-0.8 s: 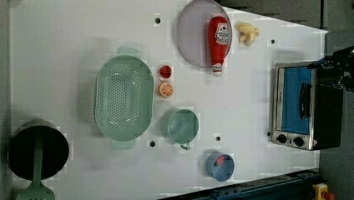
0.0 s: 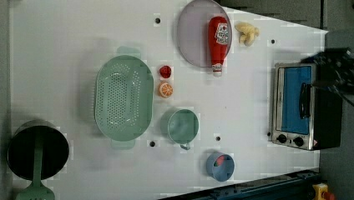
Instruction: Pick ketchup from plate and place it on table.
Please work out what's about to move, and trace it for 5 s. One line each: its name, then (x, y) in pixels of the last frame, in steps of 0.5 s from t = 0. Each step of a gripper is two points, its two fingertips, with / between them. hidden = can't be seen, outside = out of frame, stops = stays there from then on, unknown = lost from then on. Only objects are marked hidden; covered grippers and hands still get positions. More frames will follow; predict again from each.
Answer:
red ketchup bottle: (218, 42) (218, 42) (218, 42) (218, 42) (218, 42) (218, 41) (222, 44) (240, 59) (241, 77) (242, 96) (240, 110)
black robot gripper: (301, 61)/(311, 85) (263, 54)/(274, 71) (224, 47)/(237, 57) (210, 51)/(225, 55) (212, 42)/(227, 46) (211, 40)/(226, 43) (213, 42)/(227, 45) (231, 54)/(246, 57) (233, 72)/(247, 75) (235, 90)/(248, 94) (235, 102)/(248, 107)

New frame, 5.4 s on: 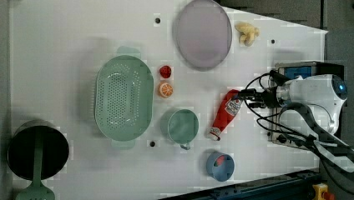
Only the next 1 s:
black robot gripper: (232, 98)/(248, 106) (262, 87)/(276, 102) (305, 78)/(318, 101)

